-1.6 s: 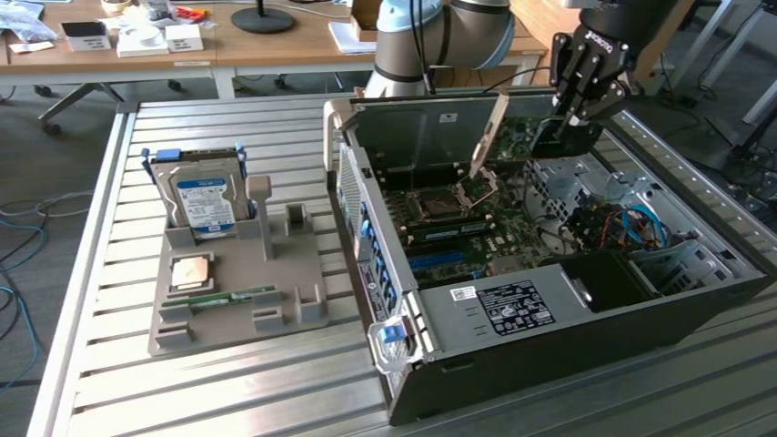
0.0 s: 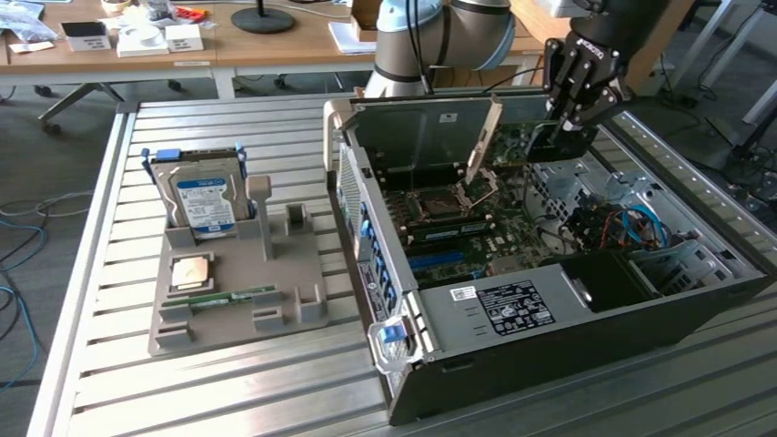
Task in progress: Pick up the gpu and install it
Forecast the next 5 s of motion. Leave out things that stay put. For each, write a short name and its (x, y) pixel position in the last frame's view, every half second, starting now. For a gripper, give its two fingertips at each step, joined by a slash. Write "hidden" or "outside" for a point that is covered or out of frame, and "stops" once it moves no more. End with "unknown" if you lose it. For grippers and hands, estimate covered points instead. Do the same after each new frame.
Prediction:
graphics card: (528, 142) (525, 145) (522, 148) (518, 151) (516, 152) (510, 154) (505, 157) (504, 158) stops
gripper: (550, 132)/(557, 141) (547, 134)/(554, 142) (543, 138)/(550, 146) (540, 141)/(547, 150) (538, 142)/(545, 151) (534, 143)/(541, 152) (529, 145)/(536, 154) (524, 148)/(531, 157) stops

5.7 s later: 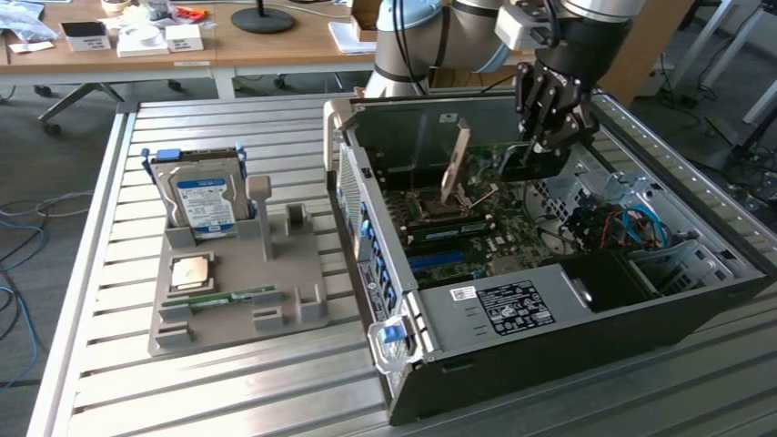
graphics card: (498, 161) (496, 164) (495, 167) (493, 170) (490, 174) (489, 176) (487, 178) stops
gripper: (523, 152)/(530, 161) (520, 155)/(527, 164) (519, 157)/(525, 166) (517, 160)/(523, 169) (515, 164)/(521, 173) (514, 167)/(520, 176) (513, 169)/(518, 178) stops

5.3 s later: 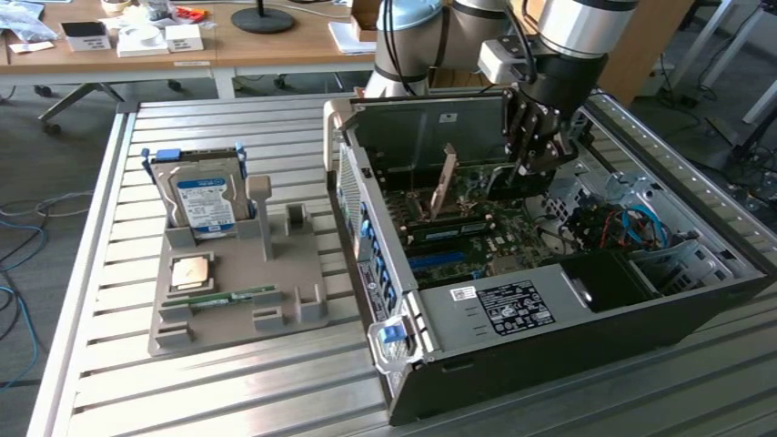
graphics card: (484, 182) (482, 184) (481, 187) (479, 189) (477, 191) stops
gripper: (509, 173)/(515, 182) (508, 174)/(514, 183) (506, 176)/(512, 185) (504, 179)/(510, 188) (502, 181)/(508, 190) stops

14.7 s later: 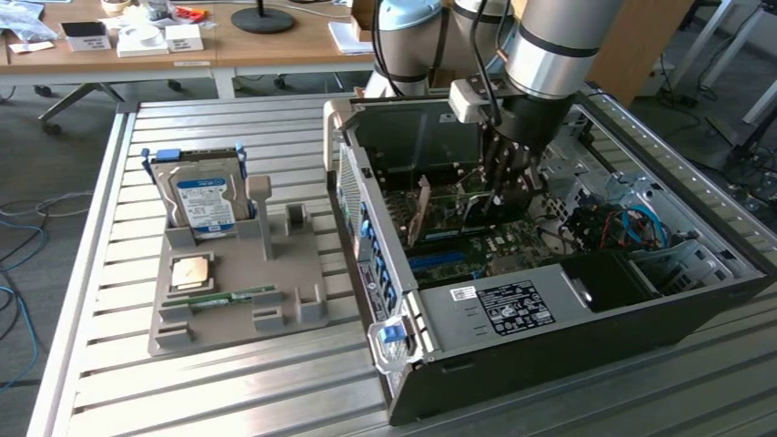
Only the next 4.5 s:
graphics card: (460, 210) (459, 212) (458, 213) (457, 215) (456, 218) (455, 220) (453, 221) (450, 223) stops
gripper: (486, 200)/(492, 210) (485, 203)/(490, 213) (485, 204)/(490, 213) (485, 204)/(490, 214) (483, 205)/(488, 215) (482, 209)/(487, 218) (480, 212)/(485, 221) (477, 213)/(482, 223) stops

